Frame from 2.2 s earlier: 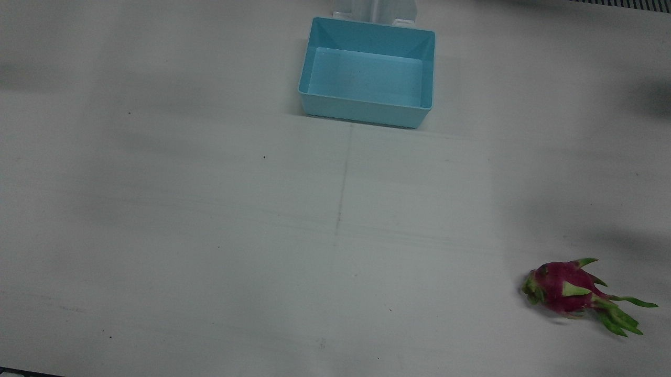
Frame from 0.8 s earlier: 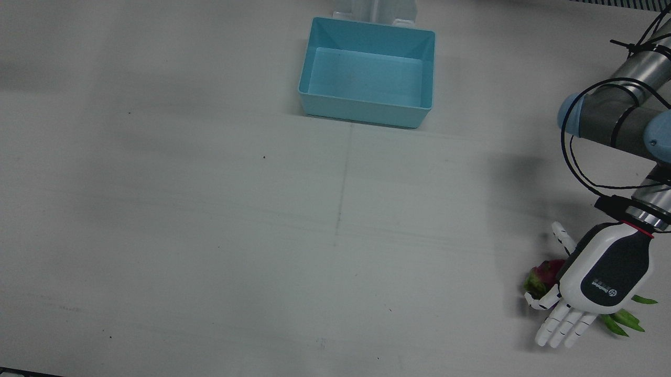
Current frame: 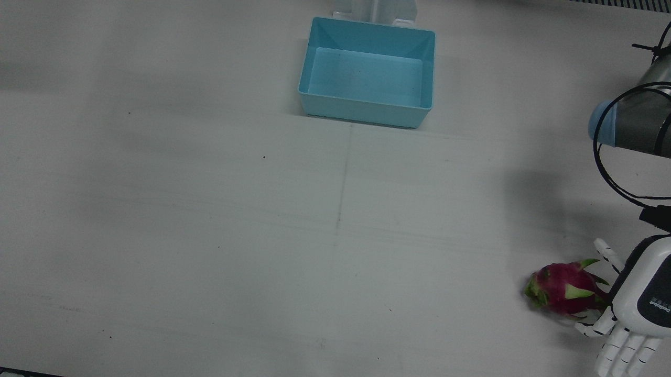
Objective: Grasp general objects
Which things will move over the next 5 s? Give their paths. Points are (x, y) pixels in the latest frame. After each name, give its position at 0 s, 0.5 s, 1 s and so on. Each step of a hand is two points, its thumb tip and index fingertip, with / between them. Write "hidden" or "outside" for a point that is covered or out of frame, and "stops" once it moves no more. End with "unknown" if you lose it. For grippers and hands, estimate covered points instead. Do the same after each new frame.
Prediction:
pink dragon fruit: (575, 290) (573, 288) (571, 287) (571, 283) (571, 276) (571, 270) (570, 267) (569, 264) (566, 263) (560, 268) (554, 272)
white robot hand: (598, 241)/(577, 326) (590, 240)/(570, 322) (583, 240)/(563, 318) (581, 240)/(562, 311) (587, 242)/(569, 302) (592, 245)/(574, 295) (596, 249)/(576, 290) (599, 254)/(578, 285) (598, 252)/(576, 282) (583, 233)/(567, 282) (571, 217)/(558, 282)

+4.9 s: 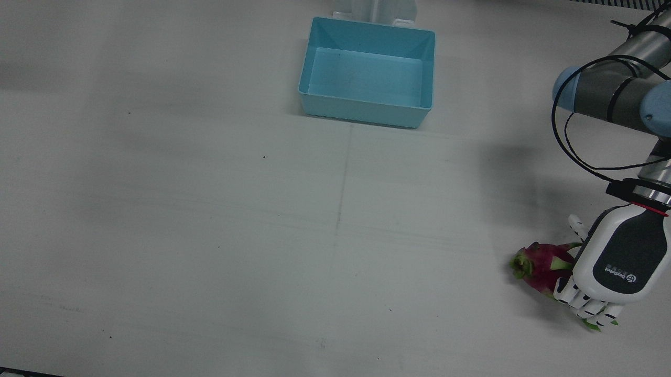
pink dragon fruit: (555, 272) (553, 271) (553, 271) (550, 271) (548, 270) (541, 264) (529, 253) (513, 240) (486, 217) (436, 130) (421, 92)
white robot hand: (571, 218)/(560, 282) (569, 213)/(548, 282) (562, 220)/(533, 299) (552, 222)/(519, 302) (547, 223)/(514, 298) (547, 218)/(511, 288) (547, 210)/(503, 270) (542, 201)/(491, 251) (521, 187)/(463, 224) (479, 120)/(408, 134) (462, 87)/(392, 91)

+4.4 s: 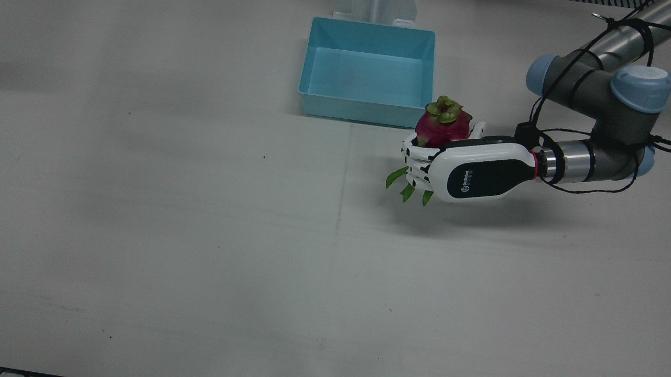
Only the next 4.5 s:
pink dragon fruit: (438, 135) (423, 97) (407, 58) (394, 26) (390, 19) (387, 11) (375, 37) (361, 68) stops
white robot hand: (481, 125)/(410, 139) (464, 91)/(394, 97) (446, 57)/(379, 54) (431, 29)/(365, 18) (428, 21)/(362, 10) (424, 13)/(359, 2) (409, 12)/(357, 2) (392, 14)/(355, 2) outside outside

